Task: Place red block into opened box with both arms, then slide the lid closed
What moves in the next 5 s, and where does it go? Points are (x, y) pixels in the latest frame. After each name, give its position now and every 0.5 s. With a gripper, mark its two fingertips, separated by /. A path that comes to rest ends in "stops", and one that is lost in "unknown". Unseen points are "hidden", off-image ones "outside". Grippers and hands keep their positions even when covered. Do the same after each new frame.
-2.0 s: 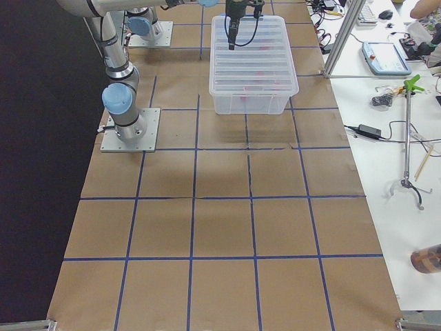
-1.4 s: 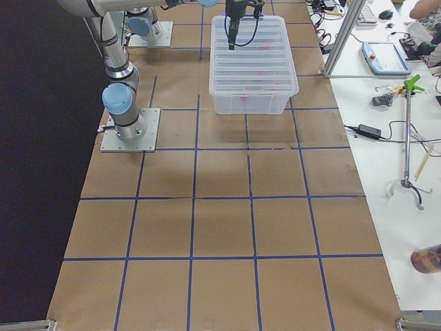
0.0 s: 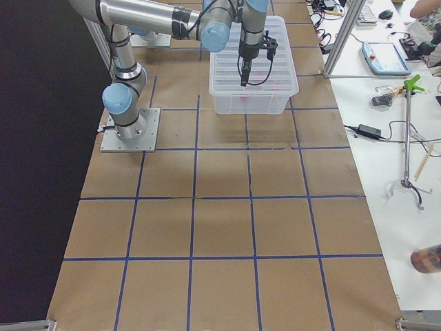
clear plastic lid: (251, 53) (251, 53) (251, 53) (251, 57) (252, 61) (252, 69) (252, 77) (252, 81) (252, 85) stops
robot's right gripper: (245, 71)/(243, 85) (242, 82)/(240, 96) (242, 91)/(240, 105) (243, 96)/(242, 110) (245, 104)/(245, 119) (246, 114)/(247, 129) (244, 123)/(246, 139) (242, 130)/(243, 147) (243, 130)/(243, 146) (247, 105)/(245, 121) (243, 64)/(239, 79)

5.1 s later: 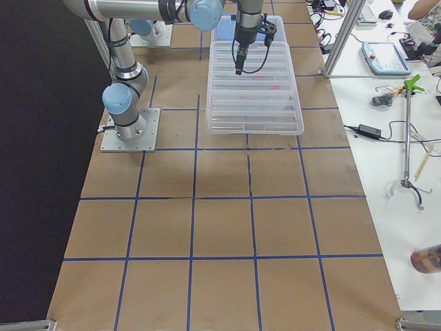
robot's left gripper: outside outside outside (244, 12)/(230, 12) (244, 21)/(230, 20) (246, 25)/(233, 25) (243, 27)/(237, 27) (244, 18)/(238, 19) (245, 5)/(239, 5) (246, 15)/(240, 15) (248, 38)/(242, 38)
robot's right gripper: (242, 58)/(238, 73) (233, 35)/(230, 49) stops

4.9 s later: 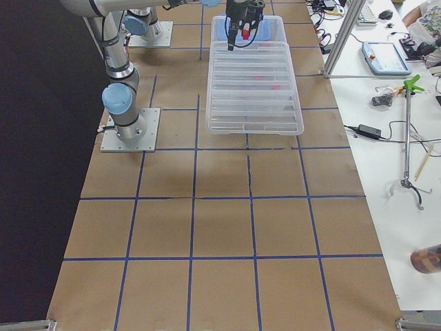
clear plastic lid: (252, 85) (252, 85) (252, 85) (252, 85) (252, 85) (252, 85) (252, 85) (252, 85) (252, 85) (252, 81) (252, 75)
robot's left gripper: (248, 34)/(242, 34) (248, 51)/(242, 51) (250, 47)/(237, 47) (246, 21)/(231, 21) outside outside outside outside stops
robot's right gripper: (233, 37)/(231, 50) (233, 37)/(230, 51) (233, 37)/(230, 51) (233, 39)/(230, 52) (241, 56)/(240, 72) (246, 103)/(246, 121) (246, 140)/(245, 159) (241, 141)/(239, 159) (239, 138)/(237, 156) (239, 133)/(237, 151) (241, 125)/(239, 142)

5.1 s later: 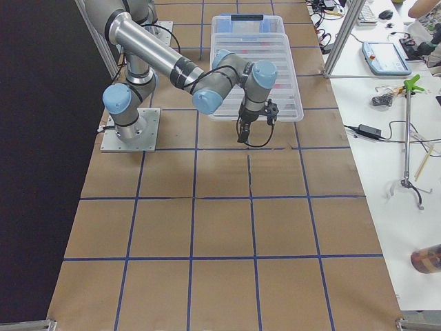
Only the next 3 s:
clear plastic lid: (252, 74) (252, 69) (251, 63) (250, 58) (250, 54) stops
robot's right gripper: (242, 124)/(240, 141) (244, 114)/(242, 130) (241, 107)/(239, 122) (239, 103)/(237, 119) (239, 98)/(237, 113) (244, 95)/(243, 110) (248, 74)/(246, 89)

